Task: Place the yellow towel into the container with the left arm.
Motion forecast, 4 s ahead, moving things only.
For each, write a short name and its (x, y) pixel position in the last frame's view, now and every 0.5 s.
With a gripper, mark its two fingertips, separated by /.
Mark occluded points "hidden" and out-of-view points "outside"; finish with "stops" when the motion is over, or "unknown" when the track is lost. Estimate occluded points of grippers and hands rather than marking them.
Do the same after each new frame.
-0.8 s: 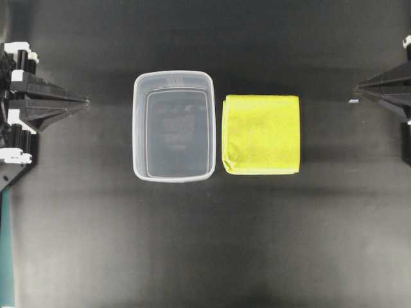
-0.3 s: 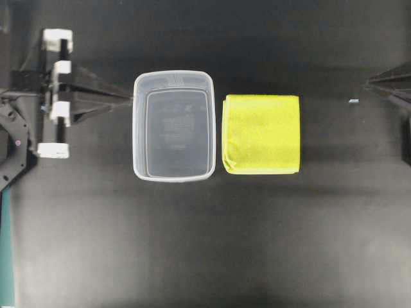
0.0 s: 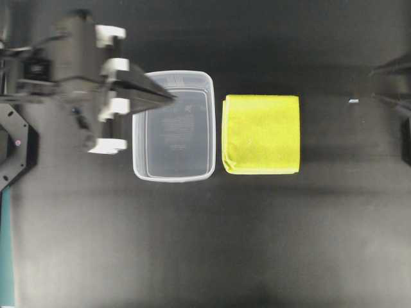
yellow towel: (261, 135) (261, 135) (261, 135) (234, 130) (208, 124) (181, 119) (177, 122) (175, 128) (177, 137)
left gripper: (176, 97)/(175, 100) (237, 78)/(236, 119) (273, 101)/(270, 141) (243, 102)/(241, 131) (213, 103)/(212, 120) (184, 104)/(182, 110) (178, 106)/(177, 112) (175, 100)/(175, 119) (175, 87)/(177, 130)
right gripper: (371, 73)/(372, 96) (377, 62)/(381, 104) (400, 52)/(404, 99) outside outside outside outside outside outside

